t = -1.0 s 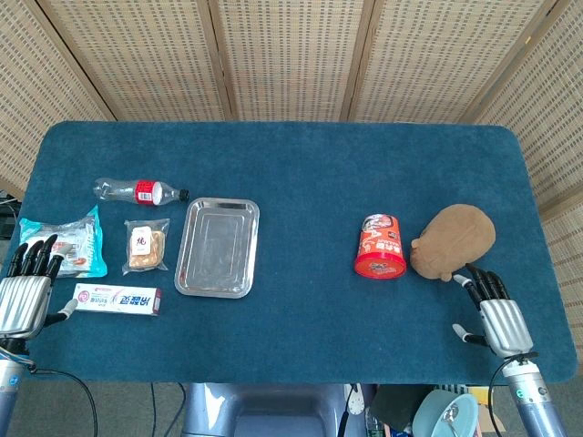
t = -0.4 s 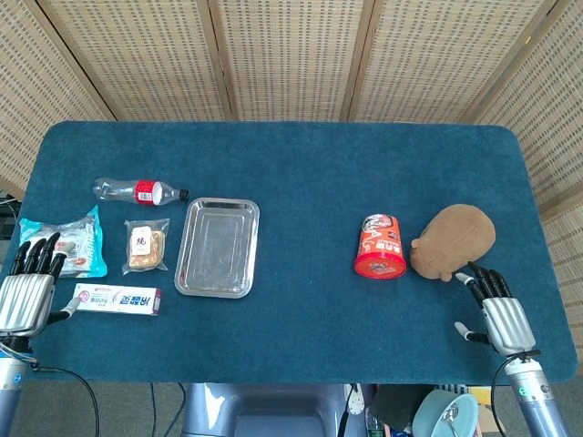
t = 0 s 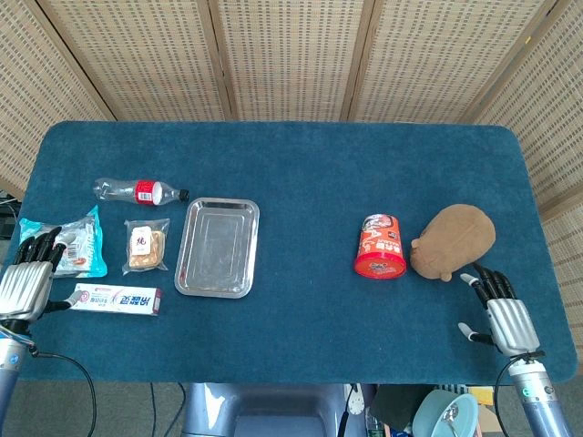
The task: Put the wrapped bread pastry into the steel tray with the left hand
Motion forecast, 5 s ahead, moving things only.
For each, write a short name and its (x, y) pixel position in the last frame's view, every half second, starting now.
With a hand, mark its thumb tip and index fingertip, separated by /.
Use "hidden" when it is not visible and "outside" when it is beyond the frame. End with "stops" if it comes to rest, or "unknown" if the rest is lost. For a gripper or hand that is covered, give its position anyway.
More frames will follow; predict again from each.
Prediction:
wrapped bread pastry: (146, 246) (146, 246) (146, 246) (146, 246) (146, 248) (143, 248) (144, 242) (171, 236) (205, 239) (219, 245) (224, 248)
left hand: (81, 291)/(74, 236) (97, 267)/(92, 213) (134, 261)/(132, 210) (139, 269)/(151, 215) (143, 270)/(154, 223) (141, 268)/(151, 228) (144, 260)/(154, 221) (170, 253)/(181, 213) (199, 254)/(212, 210) (206, 257)/(219, 205) (179, 257)/(184, 192)
right hand: (460, 325)/(462, 276) (465, 325)/(468, 277) (471, 324)/(476, 276) (474, 325)/(481, 277) (475, 326)/(483, 278) (476, 326)/(485, 279) (479, 327)/(488, 279) (488, 328)/(497, 281) (495, 330)/(506, 283) stops

